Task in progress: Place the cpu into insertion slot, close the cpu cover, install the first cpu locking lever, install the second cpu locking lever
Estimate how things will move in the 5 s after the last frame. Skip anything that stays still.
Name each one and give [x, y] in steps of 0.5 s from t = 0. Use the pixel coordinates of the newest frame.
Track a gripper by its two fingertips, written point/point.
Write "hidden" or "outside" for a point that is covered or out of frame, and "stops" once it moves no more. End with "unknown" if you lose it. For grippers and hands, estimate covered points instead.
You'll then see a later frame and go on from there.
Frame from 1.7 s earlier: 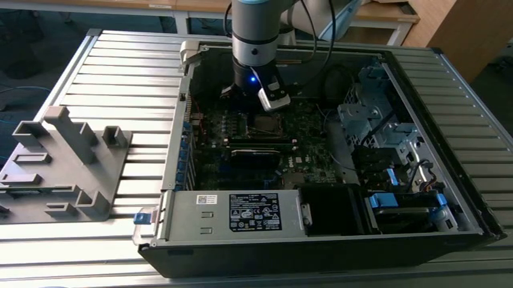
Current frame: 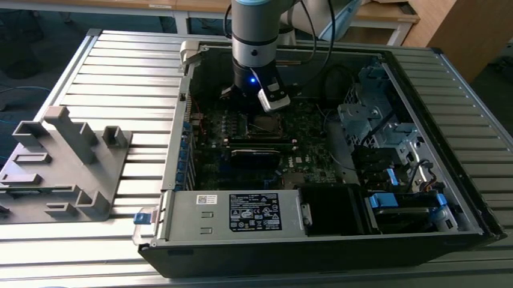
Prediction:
gripper: [253, 124]/[253, 124] [253, 125]/[253, 125] [253, 125]/[253, 125] [253, 124]/[253, 124] [253, 122]/[253, 122] [253, 120]/[253, 120] [253, 120]/[253, 120] [256, 120]/[256, 120] [260, 120]/[260, 120] [265, 120]/[265, 120] [266, 120]/[266, 120]

